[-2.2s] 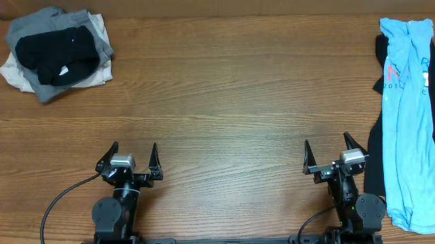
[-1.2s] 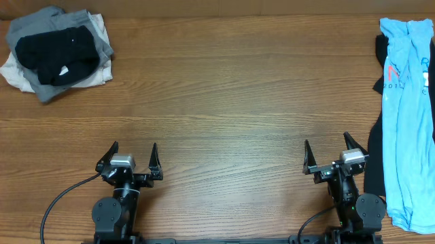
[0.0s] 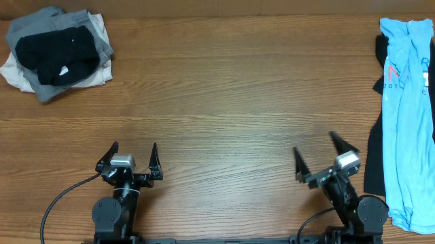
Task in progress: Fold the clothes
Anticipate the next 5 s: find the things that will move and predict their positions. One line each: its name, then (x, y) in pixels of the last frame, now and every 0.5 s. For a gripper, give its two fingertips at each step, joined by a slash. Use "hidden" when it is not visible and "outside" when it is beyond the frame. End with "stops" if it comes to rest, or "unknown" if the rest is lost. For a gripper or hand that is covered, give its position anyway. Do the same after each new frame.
robot's right gripper: (293, 149)/(327, 133) (282, 170)/(312, 139) (318, 117)/(362, 101) (353, 38)/(389, 41) (378, 43)/(415, 47) (390, 61)/(425, 66) (382, 53)/(414, 57) (379, 56)/(409, 62) (387, 63)/(414, 69) (392, 66)/(414, 72) (402, 68)/(407, 69)

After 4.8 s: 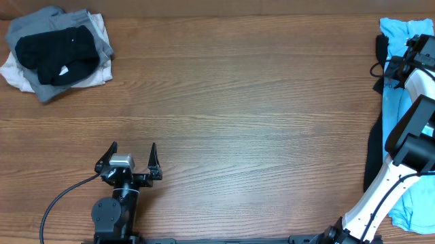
light blue t-shirt: (409, 126) (409, 125) (407, 123) (404, 120) (391, 102) (314, 83) (233, 103) (215, 108) stops
black shirt: (404, 118) (404, 117) (402, 112) (399, 108) (397, 105) stops
robot's right gripper: (398, 68)/(410, 71) (404, 68)/(404, 69) (406, 49)/(406, 49) (394, 36)/(394, 36) outside (275, 13)/(275, 13) (150, 93)/(160, 91) (188, 67)/(215, 68) (302, 63)/(333, 80) (306, 102)/(326, 114) (301, 110)/(316, 120)

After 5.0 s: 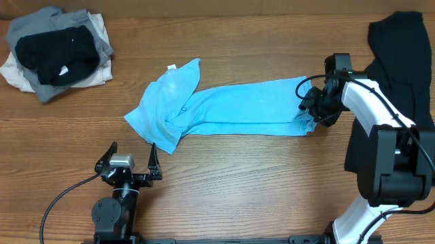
light blue t-shirt: (214, 108) (214, 108) (214, 108) (214, 107) (215, 106) (216, 106) (217, 104) (219, 97) (221, 97) stops
robot's left gripper: (116, 144)/(153, 144) (116, 144)/(153, 144) (116, 144)/(152, 144) (116, 144)/(153, 144) (116, 144)/(153, 144) (116, 144)/(153, 144) (116, 144)/(153, 144) (116, 144)/(153, 144) (114, 144)/(151, 143) (114, 142)/(151, 143) (132, 135)/(167, 143)
robot's right gripper: (301, 110)/(316, 120) (301, 114)/(314, 123) (307, 116)/(307, 116) (309, 100)/(310, 101) (308, 99)/(312, 102) (313, 100)/(313, 100) (310, 79)/(310, 79) (311, 55)/(314, 58) (302, 64)/(325, 83) (315, 66)/(341, 88) (313, 75)/(339, 97)

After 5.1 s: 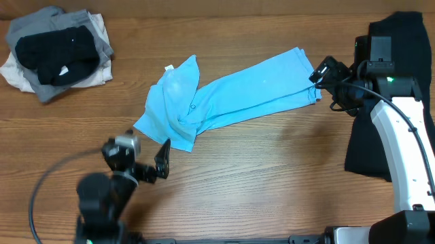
robot's left gripper: (132, 131)/(167, 139) (138, 114)/(168, 115) (126, 123)/(155, 122) (125, 124)/(154, 123) (143, 122)/(149, 122) (148, 124)/(149, 124) (142, 103)/(143, 103) (156, 50)/(157, 50) (133, 26)/(133, 26) (95, 42)/(123, 30) (123, 88)/(149, 75)
robot's right gripper: (312, 75)/(338, 97) (312, 77)/(339, 99) (312, 76)/(339, 96) (308, 76)/(335, 96) (308, 76)/(335, 96) (307, 75)/(334, 95) (306, 77)/(332, 97) (305, 75)/(331, 95) (302, 76)/(328, 95) (289, 80)/(317, 97) (292, 81)/(315, 95)

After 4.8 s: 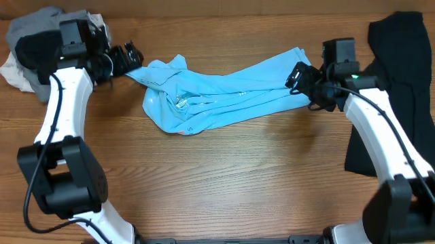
light blue t-shirt: (221, 95) (221, 95) (221, 95) (221, 95) (221, 95) (222, 96) (222, 96) (223, 97) (229, 103) (233, 108) (237, 113)
robot's left gripper: (117, 74)/(142, 61) (143, 90)/(170, 82) (145, 90)/(172, 82) (143, 91)/(170, 83) (144, 94)/(169, 88) (160, 114)/(182, 109) (155, 117)/(172, 112) (161, 121)/(161, 121) (141, 109)/(141, 109) (121, 99)/(121, 99) (93, 102)/(93, 102)
robot's right gripper: (289, 80)/(316, 95) (296, 84)/(314, 95) (297, 85)/(314, 93) (304, 92)/(309, 94) (310, 100)/(310, 100) (312, 101)/(312, 101) (311, 101)/(311, 101) (314, 100)/(314, 100) (342, 83)/(342, 83) (362, 74)/(362, 74) (379, 66)/(379, 66)

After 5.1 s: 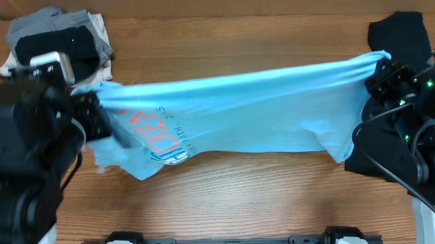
light blue t-shirt: (238, 114) (232, 83) (240, 35) (246, 53) (247, 68) (247, 68) (247, 68) (247, 68) (246, 69) (240, 73) (240, 73)
robot's left gripper: (91, 94)/(91, 94) (118, 25)/(118, 25) outside (137, 54)/(137, 54) (153, 79)/(177, 78) (171, 87)/(191, 87) (170, 101)/(182, 101) (179, 110)/(180, 110) (174, 115)/(175, 115) (130, 127)/(130, 127) (123, 115)/(123, 115)
robot's right gripper: (382, 60)/(382, 60) (354, 27)/(354, 27) outside (356, 59)/(356, 59) (333, 75)/(359, 96) (333, 75)/(359, 97) (332, 76)/(359, 97) (332, 76)/(359, 97) (332, 77)/(359, 99) (326, 86)/(352, 107) (310, 96)/(337, 114)

